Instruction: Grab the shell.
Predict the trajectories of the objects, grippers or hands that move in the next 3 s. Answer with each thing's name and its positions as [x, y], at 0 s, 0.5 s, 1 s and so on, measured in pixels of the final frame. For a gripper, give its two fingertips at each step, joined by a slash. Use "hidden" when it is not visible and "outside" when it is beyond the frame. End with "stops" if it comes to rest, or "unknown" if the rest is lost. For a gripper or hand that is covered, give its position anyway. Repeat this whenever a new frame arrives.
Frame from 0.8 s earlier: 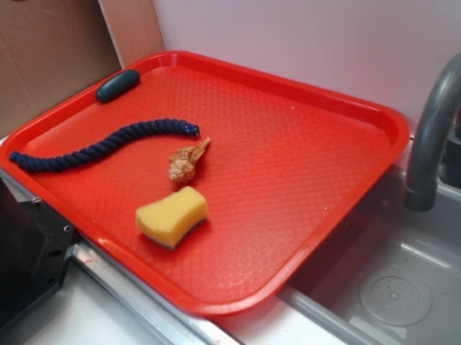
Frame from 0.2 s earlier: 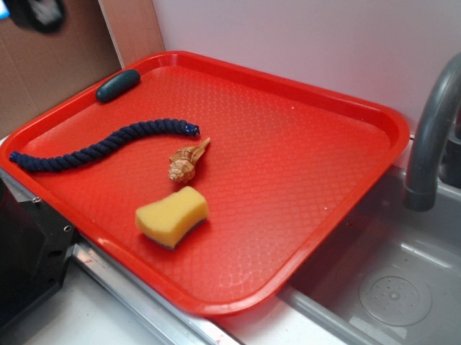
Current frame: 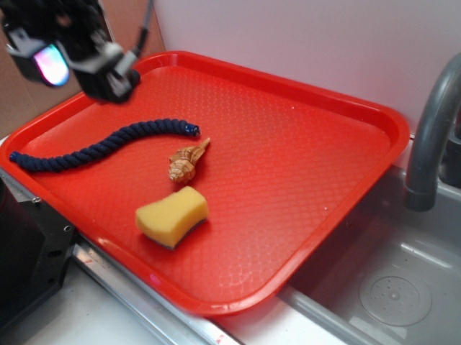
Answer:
tan spiral seashell: [187, 161] [187, 161] [171, 155] [131, 140] [107, 132] hidden hidden
yellow sponge: [172, 217] [174, 203] [173, 202] [168, 220] [164, 231] stops
robot's right gripper: [67, 88]/[116, 101] [145, 167]/[190, 190] [170, 166]/[212, 187] [164, 185]/[195, 204] [53, 83]/[72, 98] outside outside

